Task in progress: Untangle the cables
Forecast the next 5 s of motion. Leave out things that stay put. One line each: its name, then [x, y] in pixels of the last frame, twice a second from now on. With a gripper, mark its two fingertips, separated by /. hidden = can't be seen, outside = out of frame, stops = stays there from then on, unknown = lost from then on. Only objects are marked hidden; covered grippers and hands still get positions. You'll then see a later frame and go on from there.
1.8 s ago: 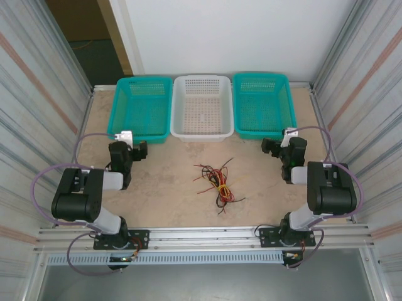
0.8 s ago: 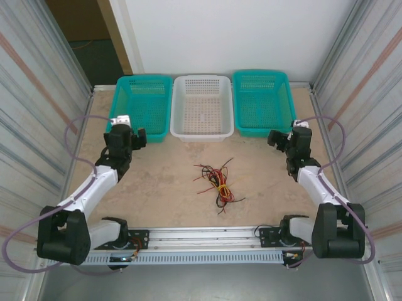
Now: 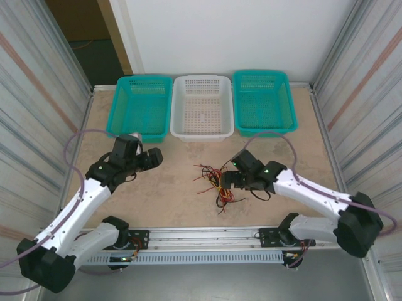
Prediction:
yellow cable: [224, 186] [221, 185] [218, 184] [210, 179] [199, 171] [190, 171] [186, 172] [182, 168] [183, 157] [186, 149] [188, 151]
yellow cable: [220, 185] [218, 183] [215, 181] [206, 175] [194, 166] [191, 167] [188, 169] [184, 164] [184, 156] [187, 150] [189, 152]
red cable: [218, 184] [216, 184] [215, 184] [207, 180] [196, 174] [192, 171] [189, 172] [187, 168] [187, 160] [189, 153] [191, 155]
black cable: [219, 186] [218, 186] [216, 187] [211, 184] [202, 180] [199, 178] [195, 179] [190, 174] [189, 165] [191, 159] [193, 161]
robot's left gripper: [142, 160]/[159, 155] [151, 164]/[165, 157] [153, 167]/[167, 161] [167, 168]/[182, 163] [179, 164]/[191, 162] [179, 169]/[190, 164] [185, 169]/[191, 162] [187, 164]/[188, 162] [180, 151]/[181, 149] [182, 143]/[183, 140] [186, 143]/[186, 141]
robot's right gripper: [226, 182]/[248, 181] [216, 192]/[231, 190] [221, 196]/[227, 194] [208, 183]/[211, 181] [203, 182]/[206, 179] [198, 181]/[201, 178] [194, 181]/[197, 179] [191, 182]/[195, 177] [216, 141]/[239, 139] [219, 144]/[234, 147] [208, 132]/[220, 136]

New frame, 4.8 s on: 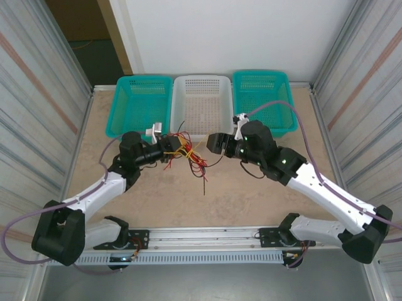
yellow cable: [188, 151] [189, 151] [189, 152] [190, 153] [191, 153] [192, 148] [185, 138] [174, 144] [179, 151] [185, 149] [187, 148]
yellow cable: [188, 151] [190, 152] [190, 153] [191, 155] [193, 155] [194, 150] [186, 136] [173, 142] [179, 150] [186, 148] [188, 148]
red cable: [190, 155] [191, 154] [192, 154] [192, 155] [193, 155] [194, 151] [186, 137] [174, 145] [180, 153] [185, 149] [187, 148]
black cable: [193, 161] [194, 161] [194, 162] [194, 163] [195, 163] [196, 158] [189, 142] [177, 148] [183, 156] [188, 155] [189, 155]
robot's left gripper: [186, 145]/[186, 143] [188, 142]/[188, 141] [189, 144]/[189, 143] [189, 145]/[190, 144] [190, 145]/[191, 144] [194, 140]/[194, 139] [179, 124]/[178, 123] [164, 137]/[166, 135] [168, 143]/[170, 142] [181, 137]/[181, 136] [184, 136]/[183, 136]
robot's right gripper: [209, 139]/[222, 141] [204, 133]/[211, 136] [206, 132]/[211, 135] [210, 138]/[214, 140] [213, 141]/[213, 141] [215, 141]/[215, 141] [203, 156]/[203, 156] [202, 149]/[203, 149] [204, 138]/[217, 139] [214, 138]/[225, 143] [209, 138]/[214, 142]

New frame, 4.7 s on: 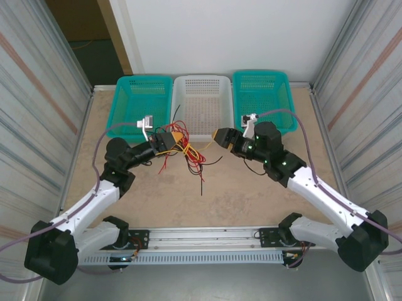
yellow cable: [187, 149] [187, 148] [183, 140] [181, 145] [185, 146] [193, 144] [204, 135] [232, 112] [261, 90] [270, 82] [271, 87]
yellow cable: [188, 149] [188, 148] [185, 138] [178, 143] [178, 150] [183, 150] [177, 144] [171, 152] [164, 159] [181, 169] [198, 174]
red cable: [187, 149] [187, 148] [183, 136] [177, 144] [178, 151] [182, 148] [175, 143] [169, 152] [162, 161] [179, 172] [198, 178]
black cable: [189, 155] [190, 154] [187, 143] [181, 149] [181, 156] [185, 155] [180, 150] [174, 158] [168, 166] [180, 177] [194, 184]
robot's left gripper: [182, 137]/[182, 136] [184, 136]/[184, 136] [177, 125]/[177, 124] [159, 128]/[161, 127] [169, 140]/[171, 140] [177, 139]/[177, 139] [163, 128]/[163, 127] [146, 133]/[148, 131] [144, 149]/[146, 147] [183, 167]/[185, 167] [181, 164]/[192, 159]
robot's right gripper: [213, 135]/[221, 140] [210, 140]/[211, 140] [206, 147]/[206, 147] [195, 160]/[195, 160] [220, 121]/[220, 121] [230, 128]/[231, 128] [252, 143]/[252, 143] [294, 131]/[294, 131] [336, 77]/[336, 78] [331, 70]/[331, 71] [326, 78]/[326, 78]

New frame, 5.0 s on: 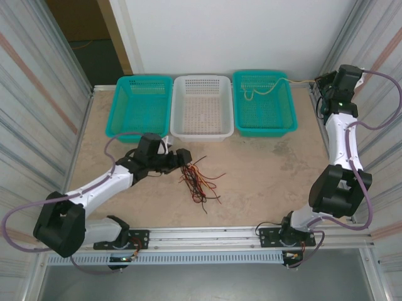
yellow cable: [271, 87] [266, 98] [263, 107] stops
yellow cable: [198, 174] [198, 176] [199, 177] [199, 177] [199, 177] [199, 177] [199, 177] [199, 177] [199, 177] [195, 176] [190, 162]
red cable: [198, 178] [198, 179] [198, 180] [198, 180] [198, 180] [198, 180] [198, 180] [198, 180] [198, 180] [195, 180] [190, 175]
black cable: [194, 184] [193, 184] [192, 184] [192, 184] [192, 184] [192, 184] [192, 184] [192, 184] [192, 184] [190, 187] [180, 183]
robot's left gripper: [181, 164]/[192, 159] [161, 160]/[172, 152] [161, 175]/[170, 168] [165, 180]/[173, 176] [164, 181]/[172, 179] [163, 182]/[171, 181] [169, 177]/[174, 176] [169, 173]/[175, 172] [170, 171]/[176, 170] [172, 169]/[179, 168] [179, 161]/[188, 158]
robot's right gripper: [326, 78]/[326, 78] [292, 99]/[296, 106] [276, 99]/[290, 110] [221, 173]/[235, 174] [221, 172]/[234, 173] [220, 171]/[233, 172] [212, 170]/[223, 171] [201, 178]/[207, 177] [198, 179]/[204, 178] [201, 179]/[201, 179] [193, 165]/[193, 165]

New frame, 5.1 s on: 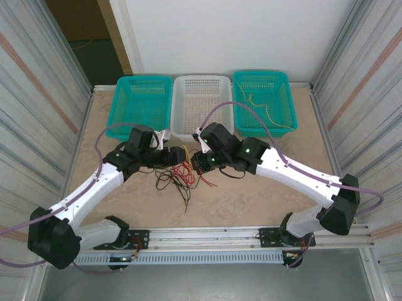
yellow cable: [188, 158] [192, 146] [205, 134] [215, 123] [214, 120] [228, 115] [245, 109] [263, 103] [268, 104] [271, 107] [272, 108]
red cable: [188, 174] [191, 169] [197, 167] [202, 166] [202, 167] [202, 167] [202, 167] [202, 167] [201, 167] [201, 167] [198, 169]
black cable: [178, 182] [183, 186] stops
robot's left gripper: [179, 160]/[188, 158] [185, 160]/[195, 157] [181, 167]/[191, 164] [175, 175]/[185, 171] [170, 156]/[181, 155] [174, 154]/[184, 154] [172, 157]/[182, 157] [170, 164]/[180, 162] [167, 168]/[178, 165] [165, 174]/[175, 169] [167, 174]/[176, 169]
robot's right gripper: [193, 163]/[193, 163] [197, 151]/[197, 151] [214, 139]/[214, 139] [231, 130]/[231, 129] [230, 127]/[230, 127] [226, 127]/[226, 127] [262, 79]/[262, 79] [274, 76]/[278, 78] [255, 110]/[267, 114] [224, 165]/[236, 166] [209, 154]/[217, 156]

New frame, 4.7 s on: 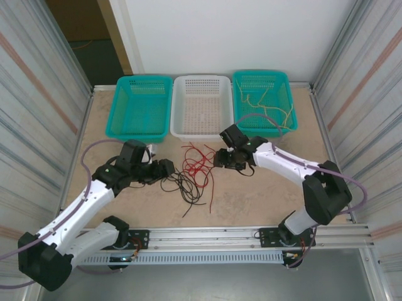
red cable: [201, 167] [197, 170] [192, 173] [189, 176] [190, 177] stops
robot's left gripper: [166, 175]/[175, 170] [167, 173]/[176, 169] [168, 173]/[177, 168] [174, 164]/[181, 161] [174, 164]/[181, 161] [176, 157]/[184, 159] [180, 155]/[183, 156] [180, 154]/[184, 155] [177, 158]/[184, 159] [188, 159]/[191, 160] [187, 158]/[193, 161]
robot's right gripper: [217, 163]/[229, 164] [210, 153]/[213, 154] [200, 159]/[200, 159] [196, 155]/[196, 155] [195, 151]/[195, 151] [190, 153]/[190, 153] [188, 156]/[188, 156] [189, 155]/[189, 154] [195, 149]/[195, 149] [192, 149]/[192, 149] [190, 147]/[191, 147]

